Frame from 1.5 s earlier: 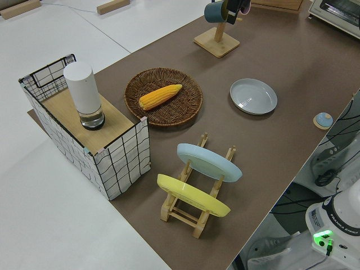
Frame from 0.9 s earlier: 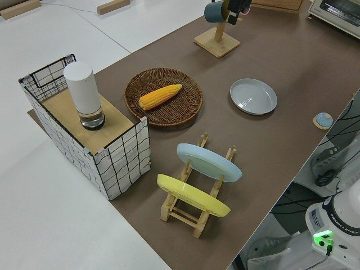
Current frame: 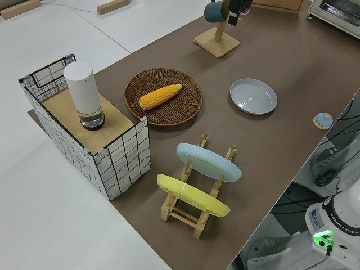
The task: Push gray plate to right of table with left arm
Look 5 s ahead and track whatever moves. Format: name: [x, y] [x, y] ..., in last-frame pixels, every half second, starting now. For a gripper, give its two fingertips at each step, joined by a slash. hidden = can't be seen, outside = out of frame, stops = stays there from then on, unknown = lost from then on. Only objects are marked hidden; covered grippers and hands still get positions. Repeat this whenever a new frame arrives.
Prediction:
gray plate: [254, 96] [254, 96] [254, 96] [254, 96] [254, 96] [254, 96] [254, 96] [254, 96] [255, 95] [258, 93] [260, 91]
black robot gripper: [232, 25]/[246, 11] [231, 52]/[244, 36] [230, 79]/[242, 62] [236, 94]/[248, 76] [242, 108]/[253, 90] [245, 114]/[253, 98] [246, 113]/[251, 102] [246, 112]/[249, 106] [248, 110]/[250, 106] [251, 108]/[253, 105] [254, 106]/[255, 103]

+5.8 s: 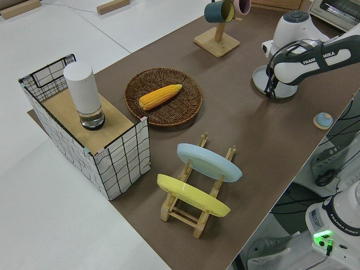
gray plate: [275, 82] [280, 78] [286, 74] [290, 69] [294, 63] [297, 58] stops
black robot gripper: [268, 96]/[269, 93] [273, 92]/[274, 89] [278, 87]/[279, 84] [282, 82]/[284, 79] [286, 76]/[287, 73] [289, 71]/[290, 68] [290, 70]/[292, 66] [290, 70]/[294, 62] [287, 69]/[295, 57] [282, 68]/[293, 53] [266, 70]/[277, 54]

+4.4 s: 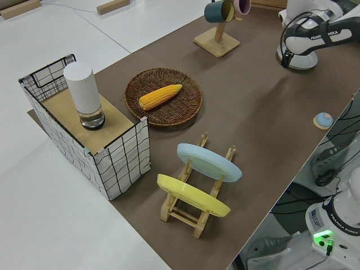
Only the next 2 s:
black robot gripper: [285, 68]/[296, 53] [269, 69]/[280, 53] [253, 71]/[265, 54] [242, 54]/[256, 37] [236, 43]/[251, 28]

